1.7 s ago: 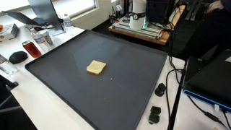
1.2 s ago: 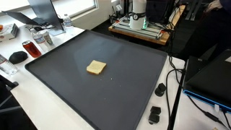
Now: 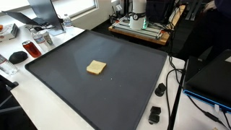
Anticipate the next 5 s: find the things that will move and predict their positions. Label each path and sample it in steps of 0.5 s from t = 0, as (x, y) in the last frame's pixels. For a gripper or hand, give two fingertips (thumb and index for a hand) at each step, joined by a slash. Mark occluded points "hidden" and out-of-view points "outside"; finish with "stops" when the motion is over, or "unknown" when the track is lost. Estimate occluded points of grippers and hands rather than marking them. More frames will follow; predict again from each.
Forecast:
human hand: outside outside (195, 8)/(190, 9) outside outside outside (215, 5)/(206, 14) (219, 7)/(209, 16) (216, 11)/(206, 18) (204, 14)/(195, 18) (193, 17)/(184, 18)
gripper: outside outside outside outside outside outside (109, 32)/(113, 33) (99, 51)/(102, 53) (103, 58)/(106, 60) (104, 59)/(106, 62) (94, 62)/(97, 64)

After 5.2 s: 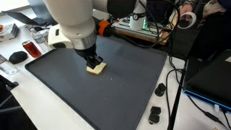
human hand: (188, 18)/(180, 18) outside (214, 1)/(207, 7) (198, 1)/(192, 4) outside outside outside outside outside outside outside
gripper: (89, 62)/(92, 64) (84, 61)/(87, 63) (82, 61)/(85, 62) (79, 60)/(81, 61) (77, 60)/(79, 60) (76, 60)/(77, 60) (76, 54)/(77, 54) (80, 47)/(82, 47) (88, 47)/(89, 47) (93, 45)/(95, 45) (98, 42)/(99, 43)

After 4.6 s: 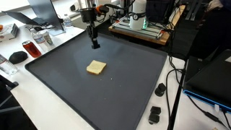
human hand: outside outside outside outside outside (222, 1)/(215, 7) (219, 3)/(210, 10) (217, 4)/(208, 12) (216, 5)/(207, 14) (216, 7)/(207, 15) (217, 9)/(206, 17)
gripper: (95, 45)/(96, 45) (98, 41)/(100, 42) (102, 40)/(104, 41) (103, 41)/(105, 43) (104, 46)/(106, 48) (101, 58)/(103, 60) (98, 66)/(99, 68) (96, 69)/(96, 71) stops

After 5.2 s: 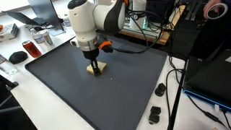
human hand: (217, 10)/(206, 18) outside outside outside outside (228, 3)/(221, 9) (226, 4)/(218, 11) outside outside outside outside
gripper: (96, 70)/(97, 72) (96, 70)/(97, 72) (96, 70)/(97, 72) (96, 70)/(97, 73) (96, 71)/(97, 73) (96, 71)/(97, 73) (96, 71)/(97, 73) (96, 71)/(97, 73) (93, 72)/(94, 74) (88, 69)/(89, 71) (88, 67)/(89, 69)

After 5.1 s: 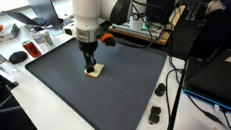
human hand: outside outside outside outside outside (230, 12)/(226, 21) (216, 5)/(207, 14) outside outside outside outside
gripper: (89, 66)/(90, 69) (96, 65)/(97, 68) (99, 65)/(101, 68) (97, 64)/(99, 67) (90, 65)/(91, 68) (84, 68)/(86, 71) (83, 70)/(85, 73) (79, 68)/(81, 71) (79, 67)/(80, 68) (74, 67)/(75, 67) (70, 63)/(71, 63)

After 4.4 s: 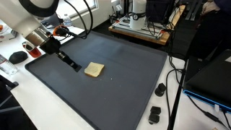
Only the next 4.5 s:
gripper: (75, 66)/(76, 67) (70, 64)/(71, 65) (72, 60)/(72, 60) (77, 57)/(78, 57) (88, 51)/(89, 51) (101, 44)/(102, 44) (104, 43)/(106, 43) (101, 43)/(103, 44) (98, 50)/(101, 51) (92, 60)/(94, 62)

